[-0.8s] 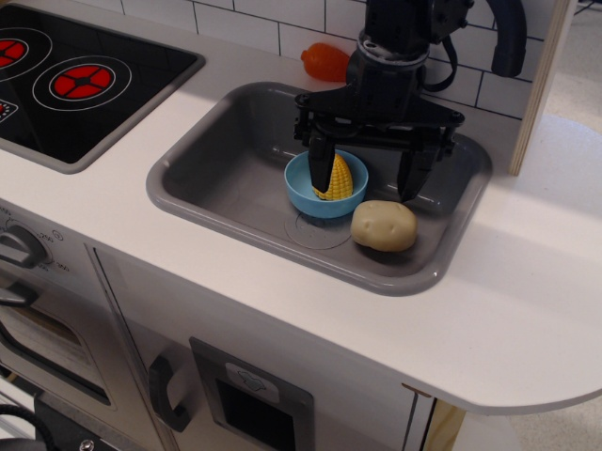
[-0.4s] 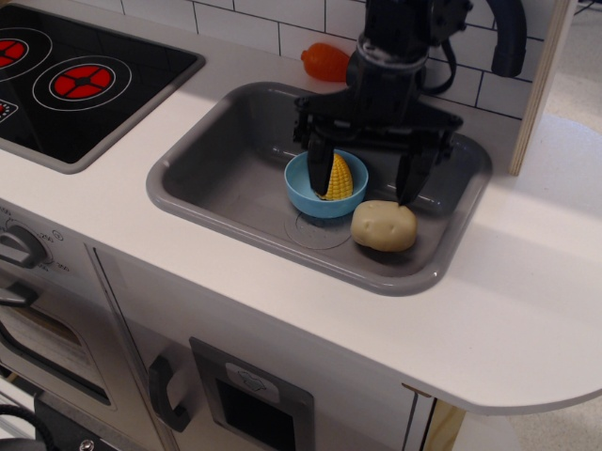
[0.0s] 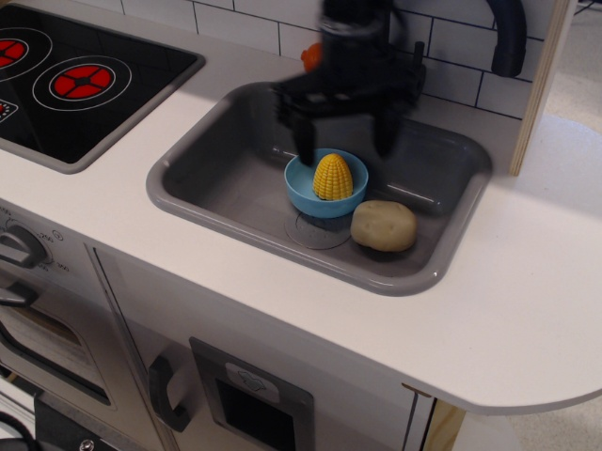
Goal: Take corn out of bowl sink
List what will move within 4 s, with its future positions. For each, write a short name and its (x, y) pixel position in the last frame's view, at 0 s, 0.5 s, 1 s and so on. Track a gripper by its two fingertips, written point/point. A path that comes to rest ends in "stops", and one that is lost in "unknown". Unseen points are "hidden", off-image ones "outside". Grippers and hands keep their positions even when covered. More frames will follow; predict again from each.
yellow toy corn: (332, 179) (332, 179) (332, 179) (331, 179) (317, 184) (301, 190) (285, 195) (282, 209) (293, 224)
black robot gripper: (307, 164)/(384, 156) (300, 160)/(367, 150) (303, 168)/(358, 160) (312, 175)/(351, 171) (300, 180)/(337, 176) (281, 185)/(321, 182) (263, 190)/(305, 188) (250, 199)/(298, 197) (237, 207)/(301, 206)

